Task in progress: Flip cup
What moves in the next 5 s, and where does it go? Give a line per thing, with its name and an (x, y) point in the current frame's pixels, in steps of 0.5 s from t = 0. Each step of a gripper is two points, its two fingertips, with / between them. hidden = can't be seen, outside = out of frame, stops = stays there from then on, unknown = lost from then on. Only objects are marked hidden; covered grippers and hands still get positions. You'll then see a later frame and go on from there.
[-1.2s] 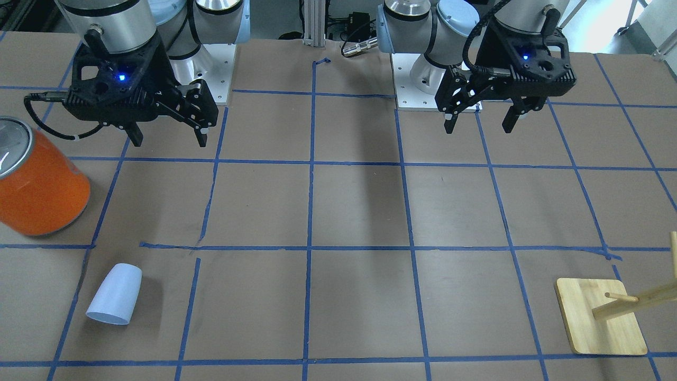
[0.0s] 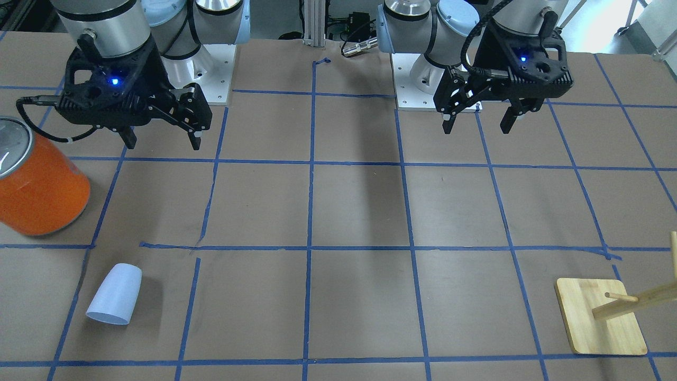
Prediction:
light blue cup: (115, 294) (115, 294) (115, 294) (115, 294) (118, 294) (175, 284) (240, 272) (300, 261) (313, 256) (326, 251) (331, 252)
robot's right gripper: (188, 148)/(129, 146) (144, 195)/(86, 189) (136, 287)/(87, 282) (139, 293)/(97, 288) (140, 294)/(106, 288) (141, 295)/(106, 290) (224, 274)/(187, 282) (310, 237)/(280, 258) (322, 231)/(310, 260) (322, 238)/(323, 267) (327, 235)/(328, 263)

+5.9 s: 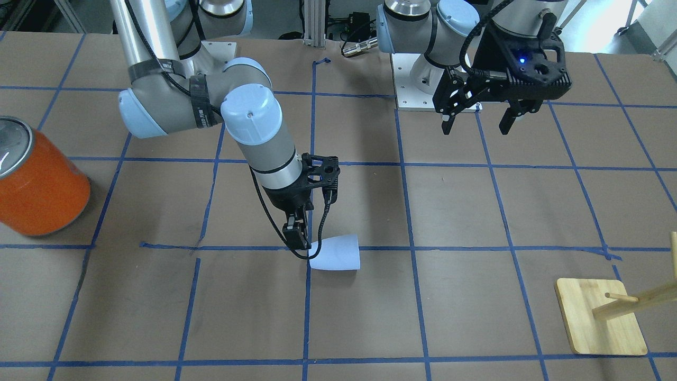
light blue cup: (334, 253) (334, 253) (334, 253) (334, 253) (334, 253) (334, 253) (334, 253) (333, 254) (331, 254) (334, 257) (359, 267)
robot's left gripper: (498, 132)/(445, 132) (477, 147)/(428, 145) (427, 199)/(386, 193) (391, 232)/(357, 225) (378, 245)/(347, 240) (366, 246)/(337, 242) (358, 247)/(331, 242) (346, 244)/(320, 241) (335, 250)/(323, 248) (330, 249)/(328, 249) (349, 260)/(347, 260)
robot's right gripper: (295, 197)/(288, 234) (236, 153)/(209, 190) (208, 124)/(162, 151) (192, 111)/(135, 118) (177, 127)/(118, 124) (177, 132)/(118, 129) stops

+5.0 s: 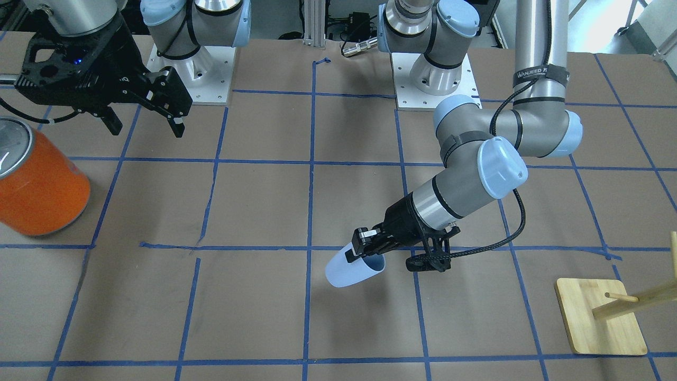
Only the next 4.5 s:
light blue cup: (354, 266) (417, 284) (453, 301) (486, 319) (490, 320) stops
robot's left gripper: (346, 258)/(344, 258) (402, 276)/(400, 276) (450, 297)/(447, 297) (472, 311)/(470, 311) (481, 312)/(477, 311) (505, 304)/(473, 295) (508, 221)/(455, 214) (511, 129)/(454, 127) (509, 112)/(454, 116) (517, 111)/(462, 116)

